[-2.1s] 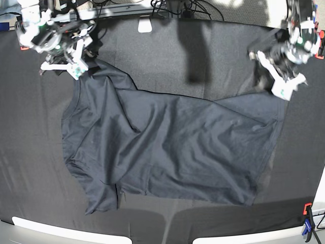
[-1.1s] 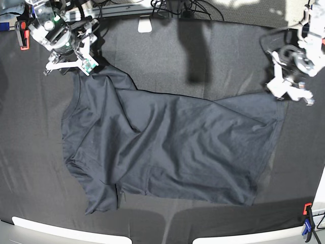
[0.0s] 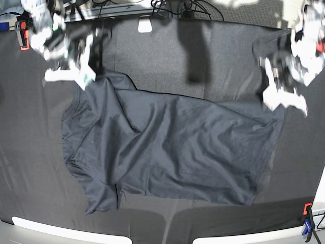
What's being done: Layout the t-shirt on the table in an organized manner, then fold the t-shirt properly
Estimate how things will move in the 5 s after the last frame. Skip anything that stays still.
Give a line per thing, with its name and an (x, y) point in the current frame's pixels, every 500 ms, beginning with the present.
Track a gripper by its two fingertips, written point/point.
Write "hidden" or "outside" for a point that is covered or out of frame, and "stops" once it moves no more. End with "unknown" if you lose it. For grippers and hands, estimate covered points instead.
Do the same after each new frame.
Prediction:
dark gray t-shirt: (164, 145) (157, 159) (158, 162) (157, 162) (155, 162) stops
robot's left gripper: (265, 114)/(265, 114) (270, 164)/(270, 164) (272, 159)/(272, 159) (262, 173)/(262, 173) (260, 172)/(260, 171) (259, 168)/(259, 168) stops
robot's right gripper: (88, 82)/(88, 82) (70, 150)/(70, 150) (64, 168)/(64, 168) (44, 174)/(44, 174) (61, 170)/(51, 174) (144, 109)/(138, 119) (138, 101)/(132, 110) (142, 83)/(142, 83) (144, 79)/(141, 83) (155, 107)/(150, 119) (154, 111)/(151, 123)

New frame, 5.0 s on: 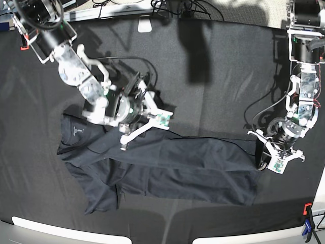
robot's left gripper: (259, 168)/(259, 168) (259, 168)/(259, 168) (259, 163)/(259, 163) (259, 164)/(259, 164) (259, 164)/(259, 164) (259, 164)/(259, 164) (259, 164)/(259, 164) (259, 164)/(259, 164) (259, 164)/(259, 164) (266, 166)/(254, 160) (270, 144)/(259, 139)
robot's right gripper: (154, 111)/(151, 123) (153, 102)/(153, 102) (153, 112)/(153, 112) (157, 100)/(153, 117) (153, 114)/(153, 114) (164, 109)/(160, 116) (162, 95)/(156, 107) (157, 96)/(151, 108) (144, 116)/(144, 116) (132, 132)/(132, 132) (111, 122)/(111, 123)

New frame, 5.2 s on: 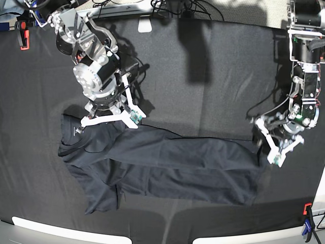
dark gray t-shirt: (152, 162) (152, 162) (152, 162) (151, 160) (151, 149) (153, 136) (151, 128) (151, 128) (151, 128) (151, 127) (157, 118)
robot's left gripper: (267, 149)/(255, 144) (265, 164)/(252, 159) (260, 161)/(260, 161) (255, 159)/(255, 159) (252, 147)/(252, 147) (273, 102)/(273, 102) (257, 88)/(257, 88) (263, 96)/(255, 93) (256, 108)/(247, 104) (252, 91)/(252, 91) (282, 87)/(282, 87)
robot's right gripper: (111, 122)/(111, 123) (111, 122)/(111, 123) (111, 123)/(111, 123) (100, 110)/(100, 111) (79, 71)/(79, 71) (66, 28)/(66, 28) (63, 9)/(63, 9) stops

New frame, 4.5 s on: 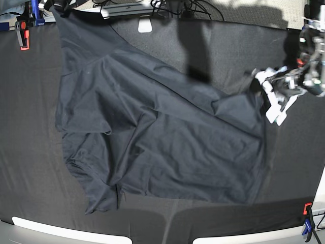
dark gray t-shirt: (151, 127) (157, 118) (153, 120) (149, 121) stops
robot's left gripper: (252, 91)/(252, 91) (282, 87)/(282, 87) (277, 124)/(276, 124) (253, 137)/(252, 137) (251, 145)/(245, 142) (253, 135)/(245, 132) (258, 143)/(250, 143) (251, 136)/(244, 135) (254, 134)/(254, 134) (261, 134)/(248, 134) (247, 133)/(244, 133)

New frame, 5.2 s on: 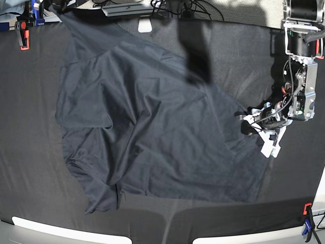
dark gray t-shirt: (149, 123) (148, 121) (153, 117) (160, 110) (162, 104) (161, 107) (160, 118) (160, 125) (160, 131) (160, 136) (159, 140)
robot's left gripper: (244, 133)/(243, 133) (242, 127)/(242, 127) (265, 94)/(265, 94) (289, 72)/(288, 71) (294, 58)/(294, 58) (291, 79)/(290, 79) (291, 112)/(290, 111) (299, 125)/(299, 125) (295, 131)/(294, 130) (294, 136)/(293, 136) (297, 128)/(297, 128)
robot's right gripper: (62, 10)/(62, 10) (68, 9)/(68, 9) outside outside outside (68, 25)/(68, 26) (94, 77)/(93, 77) (84, 112)/(84, 112) (88, 131)/(88, 131) (100, 150)/(100, 150) (79, 150)/(78, 150)

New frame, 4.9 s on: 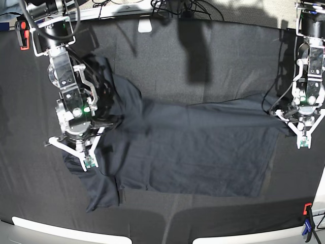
robot's left gripper: (297, 129)/(297, 129) (297, 128)/(296, 128) (291, 146)/(290, 146) (288, 140)/(278, 139) (286, 139)/(275, 135) (278, 104)/(267, 100) stops
robot's right gripper: (82, 150)/(81, 150) (64, 151)/(64, 152) (81, 156)/(81, 156) (88, 139)/(77, 145) (127, 117)/(116, 128) (119, 61)/(111, 73) (93, 77)/(85, 88) (99, 70)/(93, 81) (118, 57)/(112, 70) (120, 57)/(114, 69) (107, 69)/(107, 70)

